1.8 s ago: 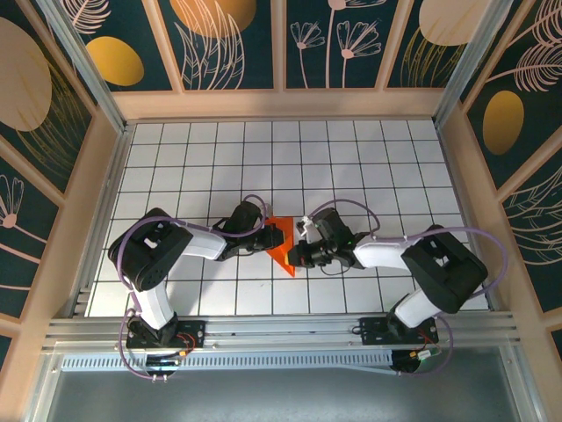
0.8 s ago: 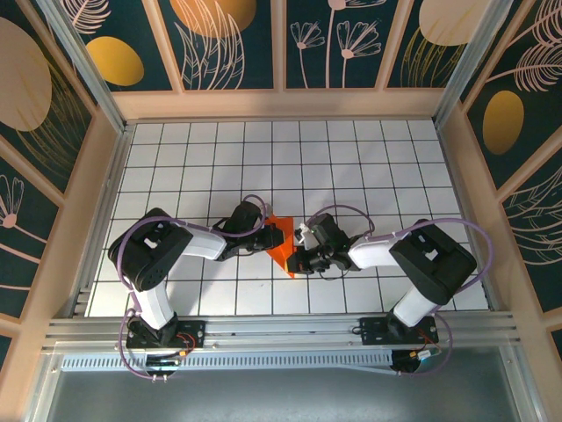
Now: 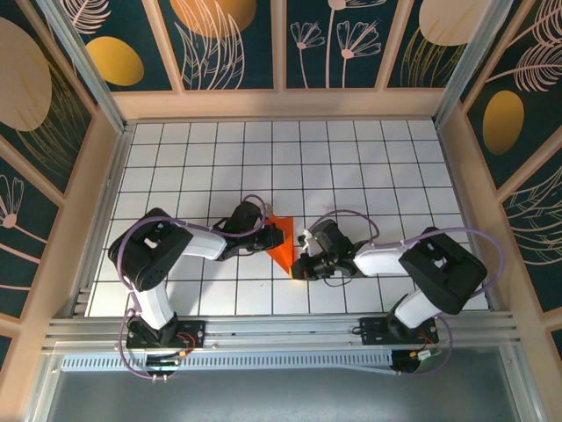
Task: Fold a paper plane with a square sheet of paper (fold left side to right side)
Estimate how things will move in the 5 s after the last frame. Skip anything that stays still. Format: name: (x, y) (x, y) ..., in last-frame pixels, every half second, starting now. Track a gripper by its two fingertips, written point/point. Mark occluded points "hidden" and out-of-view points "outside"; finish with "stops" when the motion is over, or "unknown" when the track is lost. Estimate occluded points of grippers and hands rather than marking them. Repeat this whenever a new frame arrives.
orange folded paper: (280, 241) (280, 241) (280, 241) (280, 241) (280, 241) (280, 240) (280, 239) (279, 238) (275, 233) (279, 202) (273, 202)
robot's left gripper: (283, 239)/(283, 239) (283, 238)/(283, 238) (283, 238)/(283, 238) (282, 238)/(282, 238) (283, 237)/(283, 237) (283, 237)/(283, 237) (277, 206)/(284, 205) (248, 214)/(256, 211) (236, 215)/(247, 212) (244, 212)/(256, 208) (265, 201)/(272, 202)
robot's right gripper: (291, 276)/(291, 276) (293, 271)/(293, 271) (281, 257)/(281, 257) (283, 260)/(283, 260) (284, 266)/(284, 266) (291, 275)/(291, 275) (292, 251)/(299, 251) (284, 250)/(291, 251) (280, 248)/(280, 248) (282, 217)/(282, 217) (281, 217)/(281, 217)

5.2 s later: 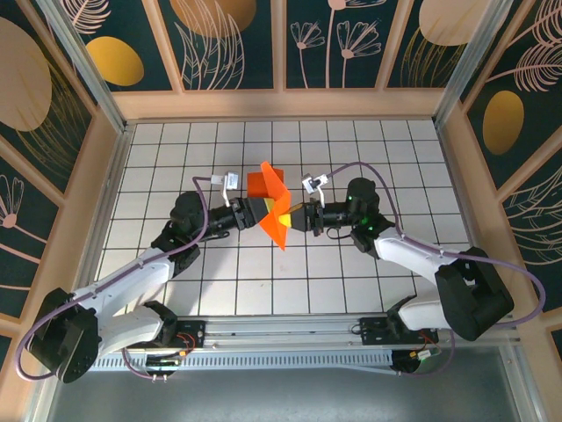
orange folded paper: (270, 201) (269, 202) (268, 202) (268, 202) (268, 200) (271, 200) (273, 199) (275, 197) (281, 200) (292, 211) (301, 219)
robot's left gripper: (267, 201)/(273, 201) (269, 199)/(271, 199) (268, 197)/(269, 197) (269, 197)/(271, 197) (268, 195)/(268, 195) (269, 194)/(269, 194) (271, 195)/(271, 195) (270, 195)/(272, 196) (230, 193)/(242, 191) (186, 205)/(200, 199) (194, 208)/(210, 202)
robot's right gripper: (280, 219)/(280, 219) (279, 220)/(279, 220) (279, 220)/(279, 219) (277, 221)/(277, 221) (285, 216)/(286, 212) (289, 235)/(296, 228) (278, 225)/(281, 220) (278, 220)/(279, 219) (287, 203)/(287, 203) (311, 222)/(311, 222) (288, 232)/(305, 225)

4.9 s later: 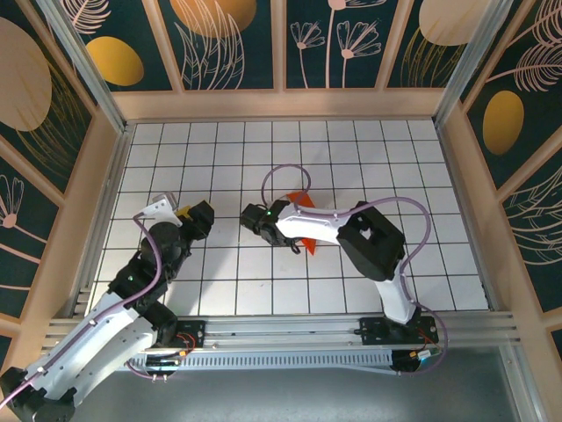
orange folded paper: (301, 219) (301, 219) (301, 219) (301, 219) (290, 225) (285, 232) (286, 236) (286, 240) (287, 244) (290, 243) (293, 240)
robot's left gripper: (190, 208)/(205, 201) (223, 210)/(239, 205) (266, 213)/(281, 208) (282, 213)/(293, 208) (283, 211)/(283, 211) (274, 220)/(274, 220) (274, 223)/(274, 223) (273, 226)/(273, 226) (271, 229)/(275, 230) (259, 222)/(270, 224) (289, 249)/(302, 258)
robot's right gripper: (295, 232)/(307, 226) (301, 215)/(326, 213) (332, 207)/(355, 218) (335, 207)/(355, 219) (334, 213)/(351, 219) (311, 229)/(322, 226) (294, 244)/(299, 238) (294, 234)/(297, 229) (295, 226)/(295, 226) (304, 226)/(304, 226) (306, 221)/(306, 221)

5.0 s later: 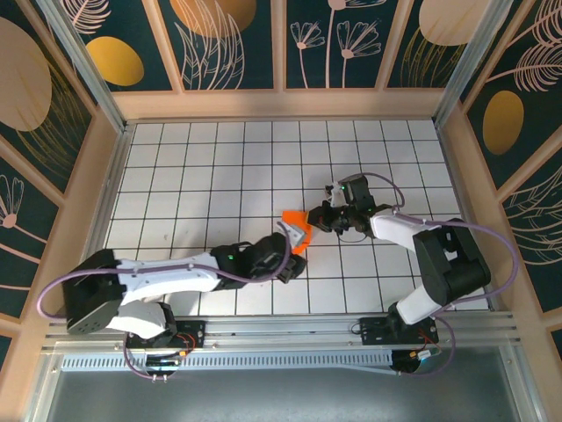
orange folded paper: (293, 240) (292, 241) (292, 241) (291, 241) (291, 241) (291, 241) (293, 240) (303, 238) (308, 239) stops
robot's left gripper: (290, 250)/(302, 259) (293, 252)/(306, 263) (284, 252)/(295, 263) (286, 254)/(291, 259) (287, 257)/(287, 257) (286, 252)/(286, 252) (287, 254)/(287, 254) (299, 251)/(299, 251) (304, 252)/(304, 252) stops
robot's right gripper: (306, 221)/(306, 222) (306, 224)/(306, 224) (306, 225)/(306, 225) (306, 225)/(306, 225) (310, 224)/(313, 226) (341, 204)/(353, 209) (326, 224)/(337, 228) (313, 230)/(323, 235) (311, 233)/(319, 238) stops

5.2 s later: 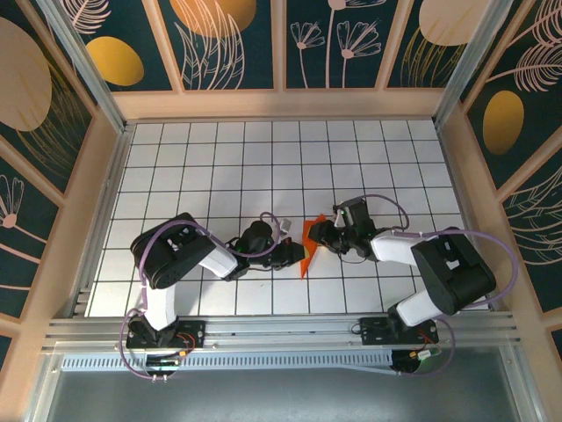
robot's left gripper: (308, 255)/(308, 255) (305, 255)/(308, 253) (304, 250)/(307, 248) (304, 250)/(305, 249) (305, 250)/(305, 250) (306, 250)/(306, 250) (306, 250)/(306, 250) (305, 250)/(305, 250) (305, 250)/(305, 250) (304, 249)/(305, 248) (299, 238)/(300, 238)
robot's right gripper: (309, 235)/(317, 240) (309, 236)/(317, 241) (309, 236)/(317, 241) (308, 236)/(317, 241) (308, 236)/(317, 240) (310, 235)/(318, 240) (320, 230)/(321, 231) (316, 233)/(316, 233) (316, 236)/(317, 236) stops

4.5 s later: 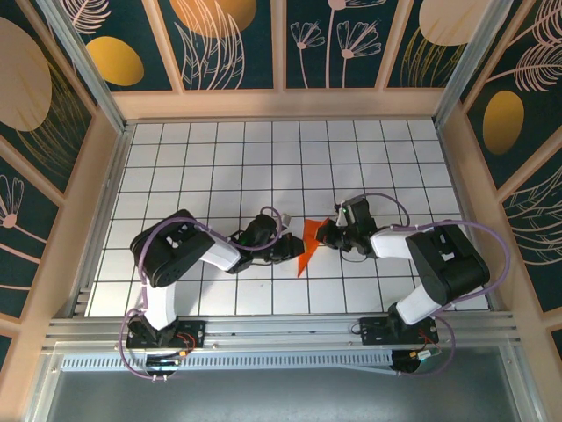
robot's left gripper: (304, 249)/(305, 248) (299, 238)/(300, 238) (310, 248)/(310, 248) (308, 253)/(308, 253) (305, 256)/(305, 256) stops

